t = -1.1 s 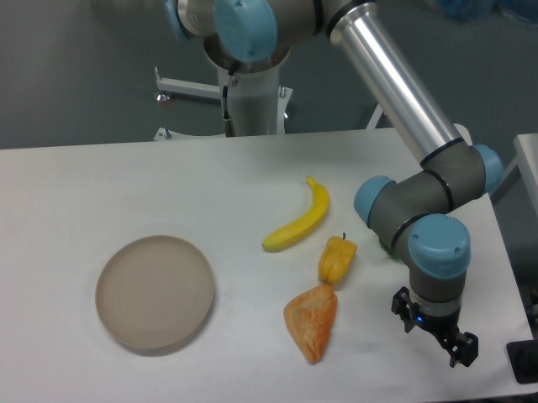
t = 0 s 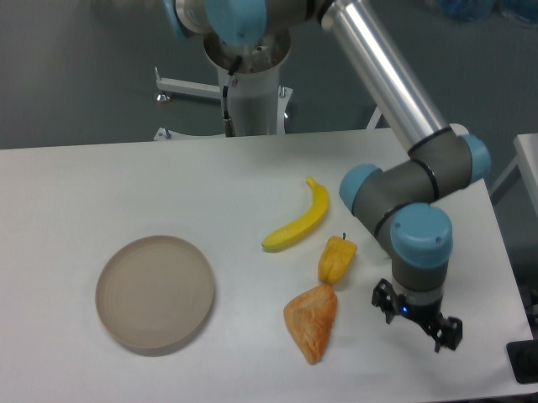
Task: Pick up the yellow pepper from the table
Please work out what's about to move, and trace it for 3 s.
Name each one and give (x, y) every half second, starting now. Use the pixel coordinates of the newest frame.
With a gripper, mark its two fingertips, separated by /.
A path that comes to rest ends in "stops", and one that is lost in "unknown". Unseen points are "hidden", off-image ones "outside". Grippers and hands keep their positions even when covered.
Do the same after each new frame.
yellow pepper: (337, 259) (337, 259) (337, 259) (337, 259) (337, 259) (336, 259) (348, 255)
gripper: (437, 345)/(391, 320) (413, 275)/(367, 256) (378, 257)/(335, 242) (365, 254)/(324, 238) (359, 255)/(319, 239) (352, 256)/(328, 246) (361, 254)/(340, 245)

